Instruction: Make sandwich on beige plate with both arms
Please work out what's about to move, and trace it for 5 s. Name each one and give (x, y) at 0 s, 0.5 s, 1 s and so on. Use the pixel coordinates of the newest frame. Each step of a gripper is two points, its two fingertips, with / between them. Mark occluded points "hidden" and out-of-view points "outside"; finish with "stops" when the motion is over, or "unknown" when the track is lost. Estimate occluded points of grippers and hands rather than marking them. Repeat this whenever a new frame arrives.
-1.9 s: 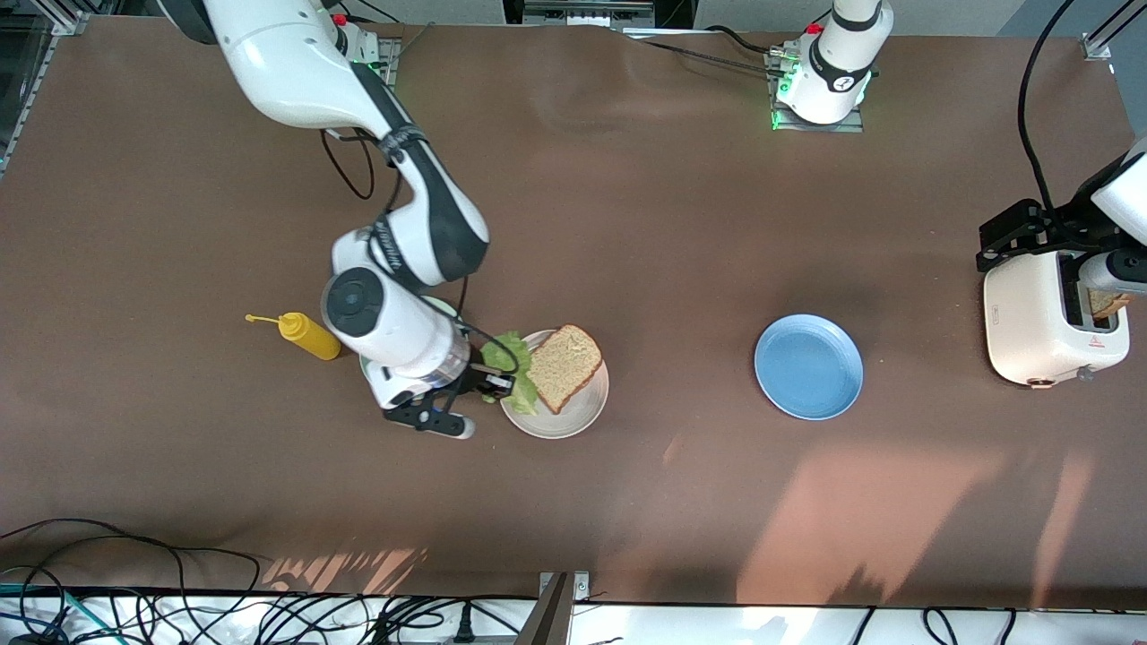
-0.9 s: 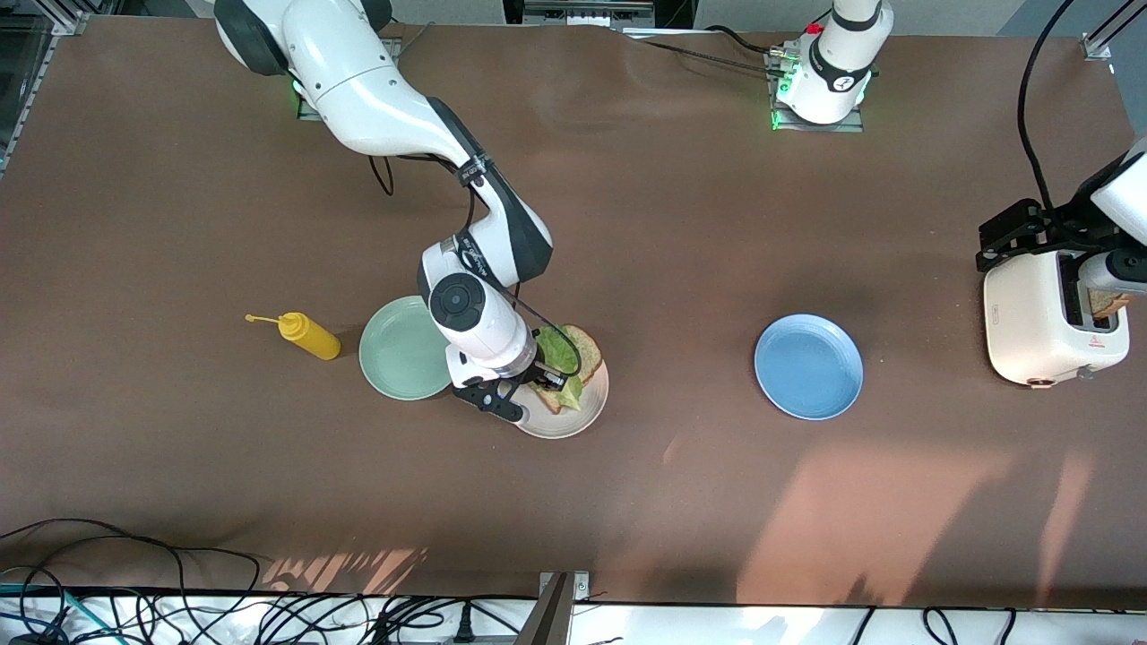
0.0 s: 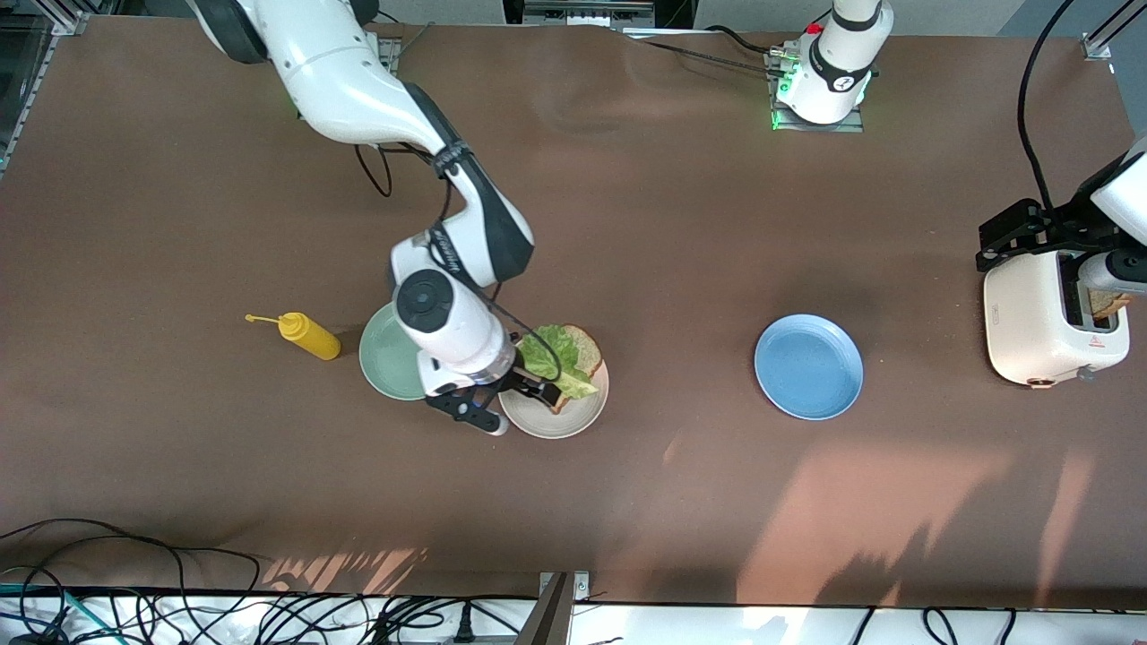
yellow mustard bottle: (305, 335) hidden hidden (305, 335) (305, 335) (305, 335) (305, 335) (305, 337) (305, 340) (299, 351) (294, 365)
robot's right gripper: (504, 382)/(548, 400) (400, 369)/(450, 380) (310, 343)/(358, 326) (220, 349)/(253, 305) (205, 346)/(215, 291) (220, 346)/(222, 295) (248, 349)/(249, 302) (287, 363)/(289, 317) (320, 375)/(322, 331) (323, 370)/(325, 348) (300, 378)/(302, 358)

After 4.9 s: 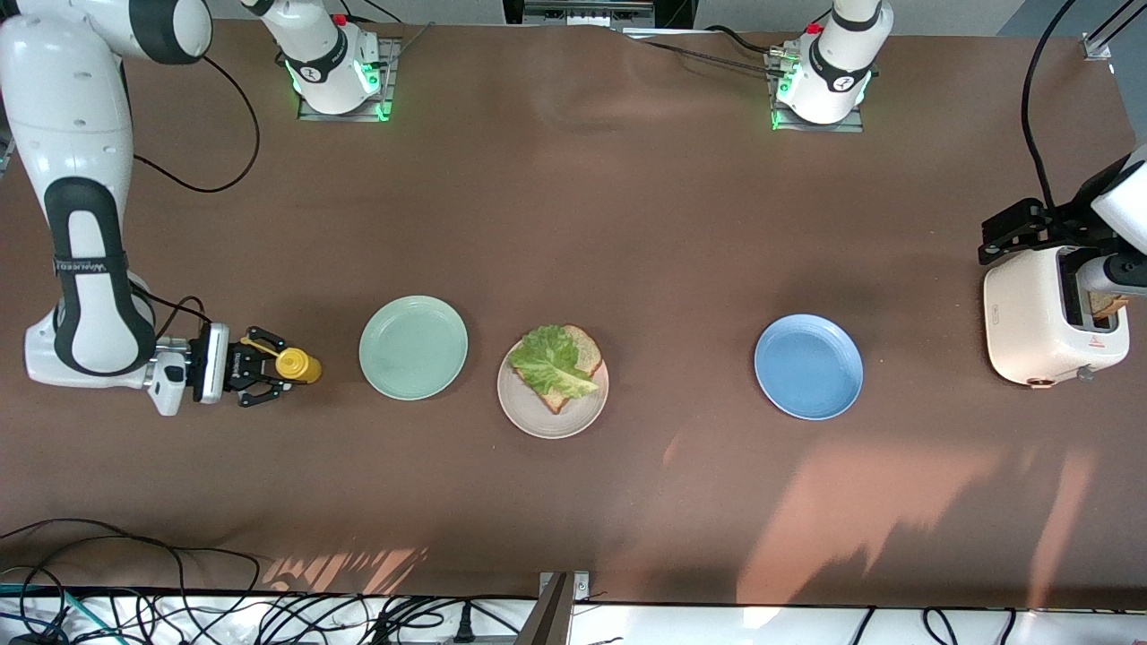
yellow mustard bottle: (292, 364) (306, 370) (416, 352) (446, 349) (440, 342) (451, 339) (462, 341) (469, 344) (456, 352) (399, 374) (316, 367)
toasted bread slice: (1109, 292) (1109, 292) (1110, 291) (1111, 286) (1111, 281) (1111, 279) (1111, 279) (1111, 281) (1117, 286) (1133, 294) (1030, 301)
robot's left gripper: (983, 256)/(1064, 264) (993, 253)/(1070, 258) (1014, 265)/(1087, 265) (1087, 262)/outside (1131, 258)/outside (1112, 257)/outside (1098, 266)/outside (1106, 268)/(1128, 270) (1132, 272)/(1141, 274) outside (1051, 272)/(1058, 271)
robot's right gripper: (305, 379)/(307, 358) (294, 372)/(299, 353) (385, 336)/(396, 318) (390, 339)/(401, 322) (402, 343)/(410, 326) (416, 339)/(422, 322) (423, 339)/(428, 322) (432, 340)/(438, 323) (417, 349)/(423, 332) (329, 373)/(336, 353) (296, 377)/(298, 356)

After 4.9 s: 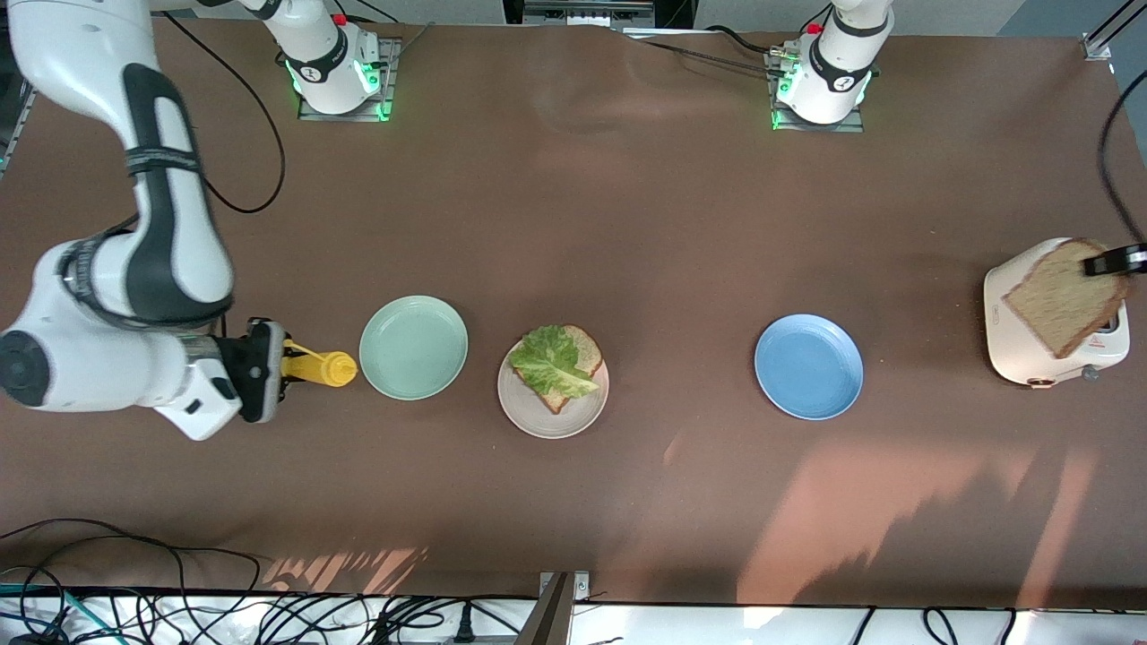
yellow mustard bottle: (321, 367) (289, 367) (299, 365) (309, 362) (310, 363) (310, 364) (308, 358) stops
toasted bread slice: (1065, 297) (845, 323) (717, 351) (590, 379) (561, 377) (542, 373) stops
robot's left gripper: (1089, 266)/(1095, 266) (858, 298)/(863, 296) (695, 330)/(699, 329) (586, 355)/(590, 353) (542, 348)/(546, 346) (539, 349)/(544, 347) (540, 341)/(544, 340) (544, 341)/(552, 338) (542, 349)/(576, 332) (580, 333)/(620, 316) (686, 341)/(736, 326)
robot's right gripper: (299, 376)/(302, 355) (295, 375)/(295, 355) (303, 368)/(300, 351) (333, 365)/(329, 349) (334, 368)/(331, 351) (333, 367)/(331, 352) (325, 376)/(321, 351) (320, 388)/(313, 341) (274, 384)/(269, 336) (205, 379)/(202, 328) (147, 388)/(159, 335)

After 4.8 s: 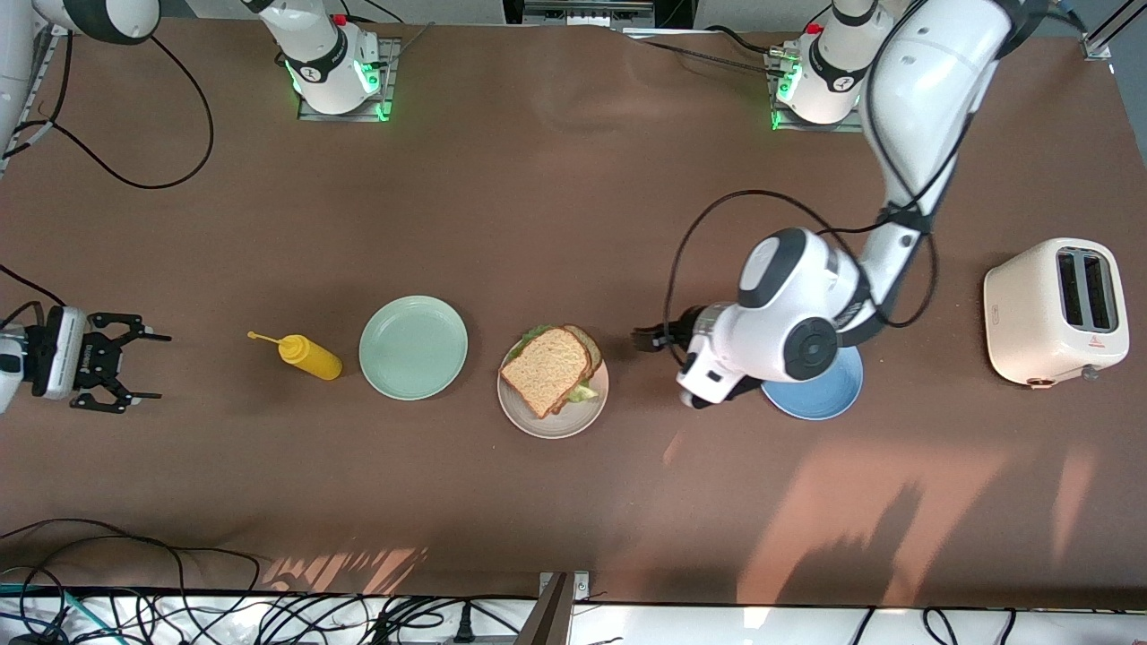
robot's left gripper: (639, 332)/(685, 318) (779, 357)/(834, 342) (868, 362)/(931, 353) (904, 358)/(969, 351) (918, 338)/(982, 331) (950, 325)/(1016, 316) (945, 302)/(1013, 294) (959, 302)/(1028, 292) (982, 299)/(1051, 289) (965, 300)/(1033, 290) (960, 299)/(1028, 290)
robot's right gripper: (161, 392)/(169, 340) (128, 383)/(151, 330) (101, 370)/(140, 318) (96, 330)/(151, 299) (127, 287)/(190, 283) (124, 260)/(192, 264) (101, 259)/(169, 263) (124, 259)/(190, 260) (126, 259)/(191, 260) (122, 259)/(186, 259) (95, 258)/(161, 259)

